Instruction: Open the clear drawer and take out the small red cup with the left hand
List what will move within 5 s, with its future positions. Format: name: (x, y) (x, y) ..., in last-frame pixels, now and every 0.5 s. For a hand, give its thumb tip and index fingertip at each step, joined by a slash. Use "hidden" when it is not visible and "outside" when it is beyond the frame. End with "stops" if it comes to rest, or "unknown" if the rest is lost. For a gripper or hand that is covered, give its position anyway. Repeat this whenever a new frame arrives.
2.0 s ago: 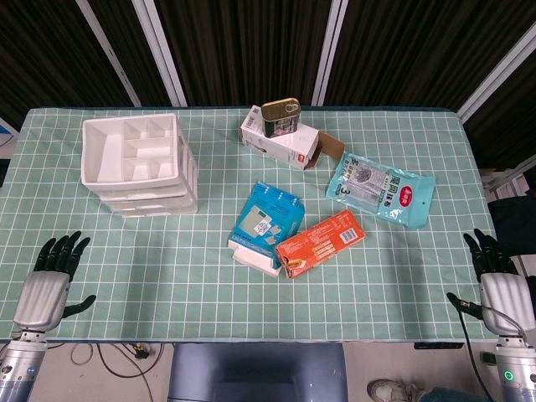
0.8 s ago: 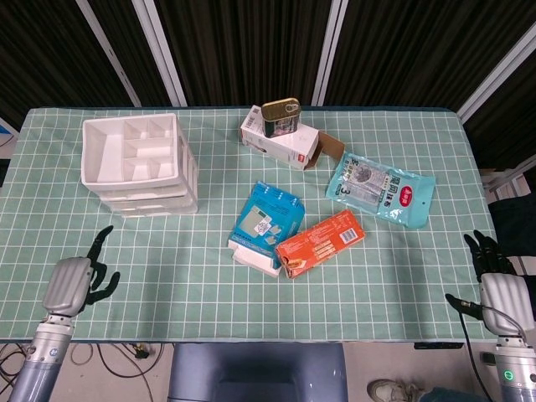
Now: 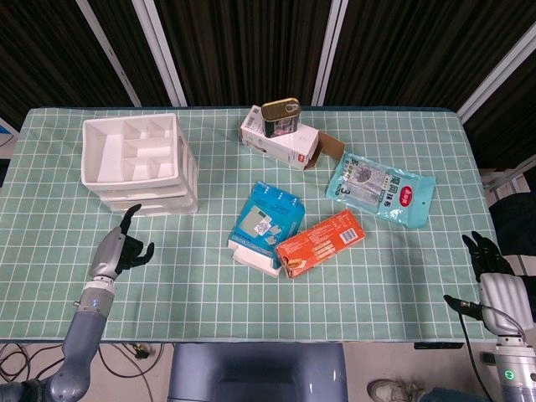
left hand: (152, 244)/(140, 205) (152, 231)/(139, 195) (159, 227)/(146, 194) (165, 224)/(154, 194) (168, 226)/(159, 196) (168, 230)/(162, 202) (167, 237)/(163, 209) (161, 242)/(162, 209) (138, 232)/(142, 202) (123, 229)/(126, 199) (121, 227)/(123, 197)

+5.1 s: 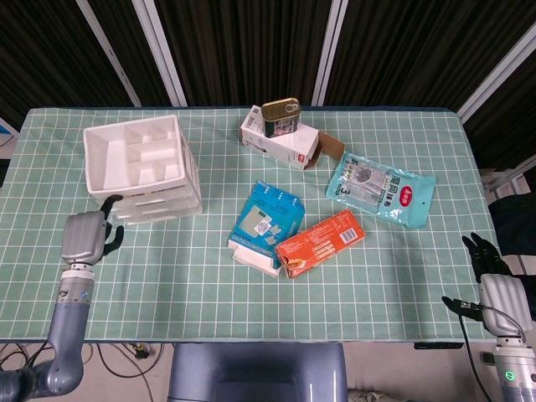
clear plastic drawer: (143, 174) (144, 181) (145, 193) (146, 197) (148, 205) (150, 215) stops
small red cup: hidden hidden (170, 193) (168, 194) (173, 205) (174, 213) stops
green and white tube: hidden hidden (155, 198) (158, 199) (159, 209) (162, 216) (161, 220) (159, 221) stops
white round cap: hidden hidden (140, 208) (141, 211) (143, 220) (145, 229) (147, 232) (147, 232) (147, 232) (147, 232) hidden
blue binder clip: hidden hidden (181, 200) (181, 203) (184, 211) (186, 219) stops
white die: hidden hidden hidden (126, 203) hidden (115, 207) (116, 215) (120, 236) hidden hidden hidden
left hand: (121, 227)/(122, 197) (123, 224)/(124, 205) (123, 223)/(124, 219) (123, 227)/(125, 223) (128, 239)/(130, 234) (130, 249)/(132, 242) (133, 256)/(133, 236) (134, 251)/(135, 222) (141, 227)/(147, 204) (150, 224)/(156, 205) (158, 224)/(164, 206)

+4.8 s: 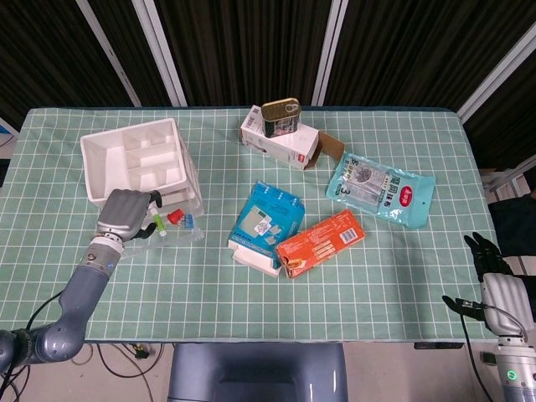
small red cup: (175, 216) (175, 216) (175, 216) (175, 217) (175, 219) (170, 224) (164, 250) (157, 289) (155, 293) (160, 297) (163, 292)
left hand: (154, 224)/(160, 206) (164, 224)/(171, 205) (168, 224)/(176, 206) (171, 224)/(178, 208) (171, 225)/(177, 211) (165, 231)/(173, 214) (159, 256)/(168, 240) (151, 294)/(162, 279) (150, 299)/(160, 284) (153, 304)/(162, 287) (154, 304)/(165, 282)

